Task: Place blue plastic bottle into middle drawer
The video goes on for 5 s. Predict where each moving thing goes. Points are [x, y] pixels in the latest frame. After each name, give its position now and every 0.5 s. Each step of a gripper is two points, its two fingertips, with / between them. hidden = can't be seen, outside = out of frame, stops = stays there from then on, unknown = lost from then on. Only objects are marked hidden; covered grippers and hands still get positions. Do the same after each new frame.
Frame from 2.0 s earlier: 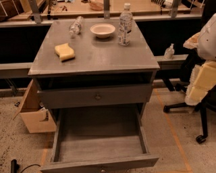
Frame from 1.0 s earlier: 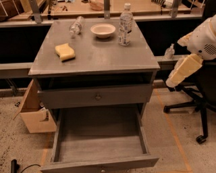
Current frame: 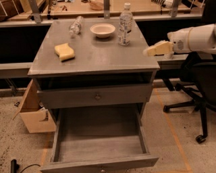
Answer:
clear plastic bottle with blue label: [125, 26] [125, 26] [125, 26] [125, 26] [125, 26] [126, 22] [128, 19] [134, 20] [135, 15] [137, 13] [139, 20]
robot gripper: [144, 53]/[146, 50] [136, 45]/[139, 42] [129, 45]/[133, 41] [120, 43]/[125, 38] [111, 40]/[118, 32] [116, 33]/[121, 27] [120, 26]/[124, 22] [126, 27]/[129, 23] [126, 22]/[129, 19] [126, 20]/[130, 17] [126, 27]/[130, 24]

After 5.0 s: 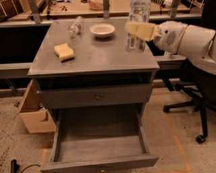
clear plastic bottle with blue label: [139, 20] [121, 67] [115, 92] [112, 114] [111, 129] [114, 136] [116, 142] [115, 141] [112, 141] stops
robot gripper: [126, 27]/[130, 24] [111, 75]/[115, 70] [106, 102]/[109, 94] [103, 123]/[106, 115] [102, 138]/[104, 129] [105, 143]/[107, 134] [108, 146]/[109, 139] [107, 143]/[108, 137] [105, 142]/[106, 136] [102, 141]/[105, 135] [101, 140]/[104, 133]

